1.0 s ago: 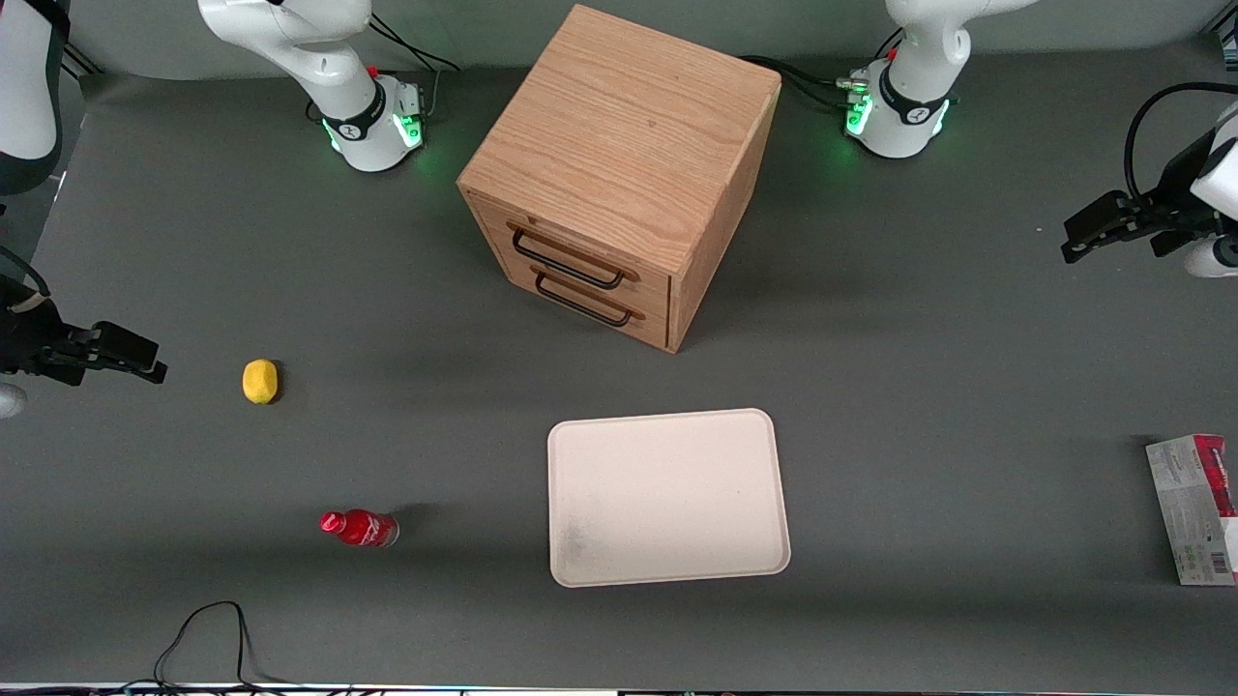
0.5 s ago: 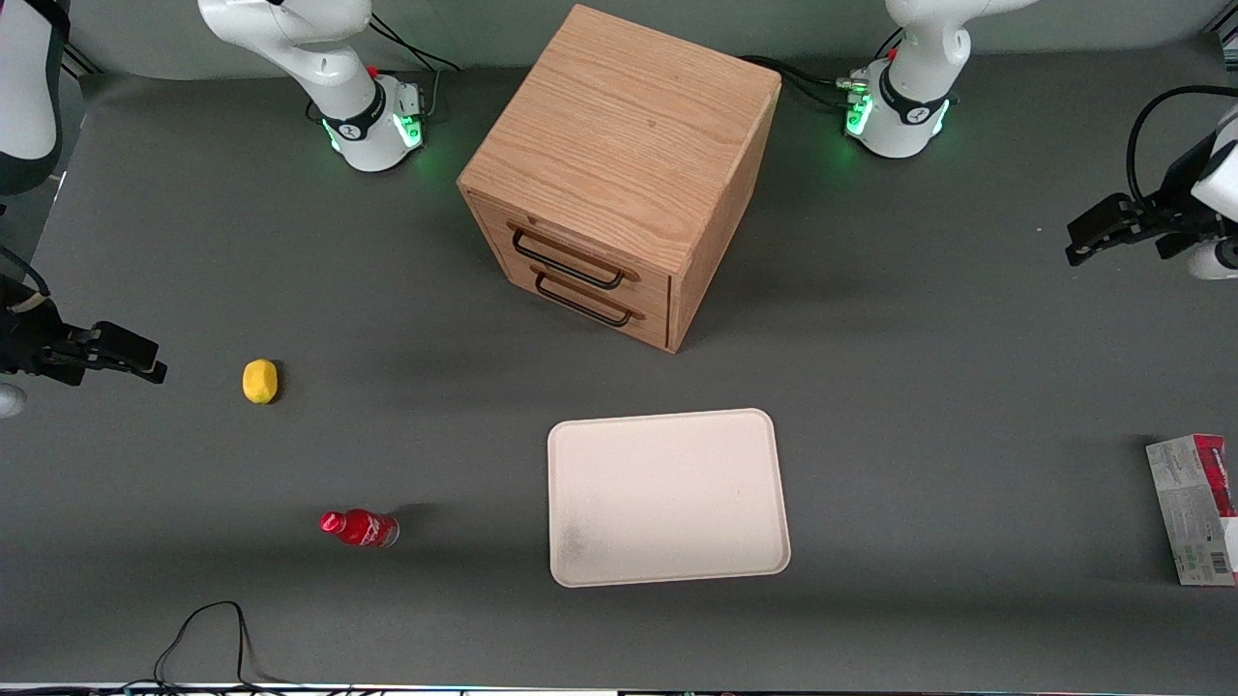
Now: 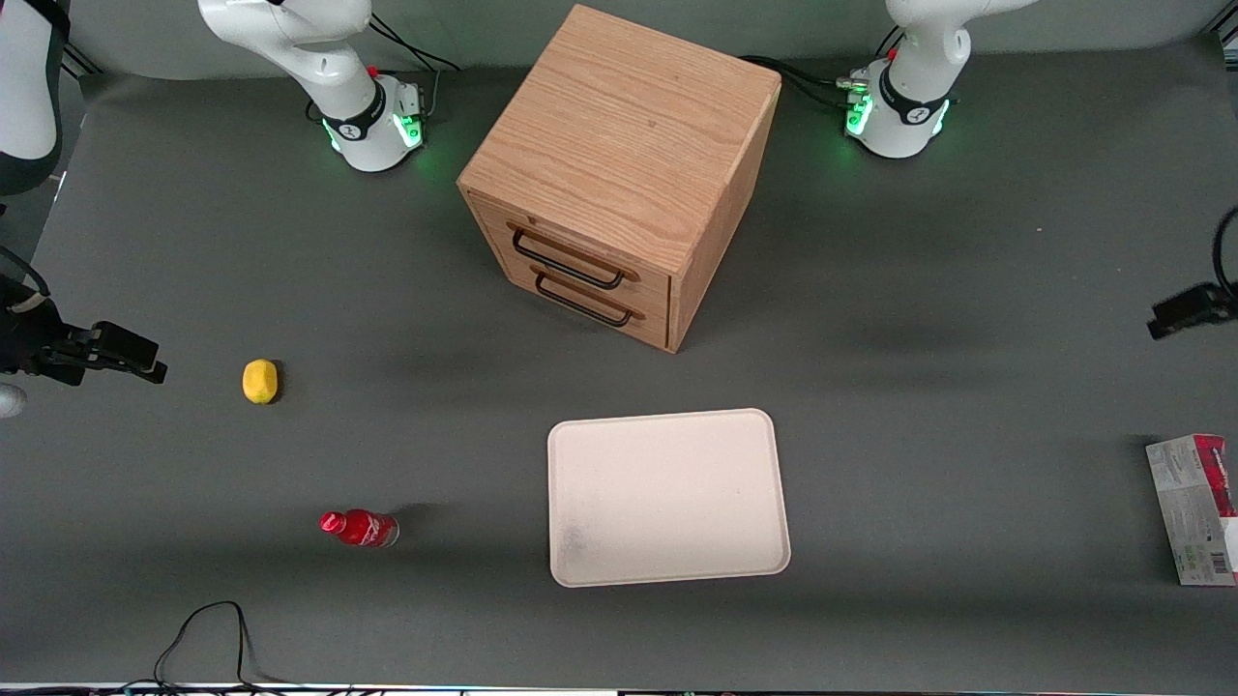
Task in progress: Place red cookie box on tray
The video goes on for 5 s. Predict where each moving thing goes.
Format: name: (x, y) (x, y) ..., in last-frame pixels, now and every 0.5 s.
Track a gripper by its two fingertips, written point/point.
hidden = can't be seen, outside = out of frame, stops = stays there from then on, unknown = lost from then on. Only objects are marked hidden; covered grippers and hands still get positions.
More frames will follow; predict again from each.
red cookie box: (1195, 508) (1195, 508) (1195, 508) (1196, 504) (1199, 490) (1201, 477) (1132, 458) (914, 440) (769, 472) (752, 490) (752, 484)
gripper: (1154, 333)/(1236, 324) (1213, 443)/outside (1204, 488)/outside (1177, 488)/(1230, 491) (1192, 492)/(1200, 492) (1203, 478)/(1211, 478) (1136, 422)/(1144, 424) (881, 416)/(890, 417) (754, 456)/(761, 456) (745, 473)/(751, 473) (745, 467)/(752, 467)

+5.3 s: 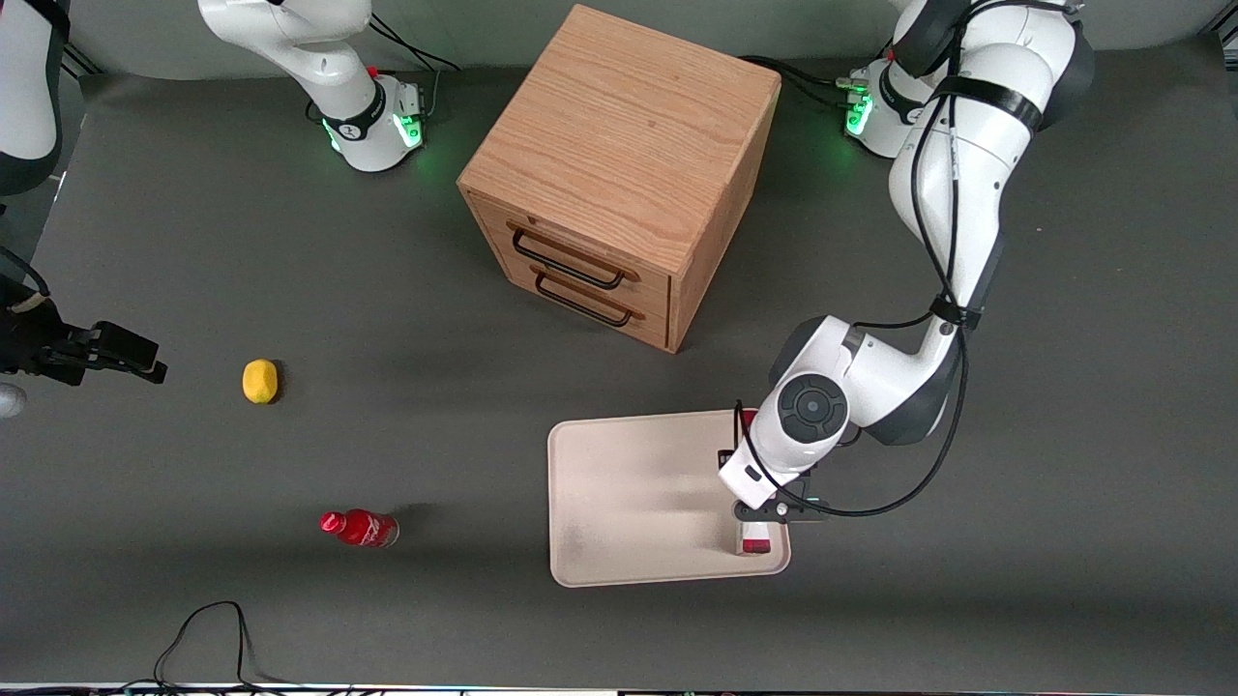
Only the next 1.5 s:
gripper: (744, 471)/(769, 471) (740, 480)/(798, 478) (871, 441)/(940, 433) (1056, 321)/(1140, 319)

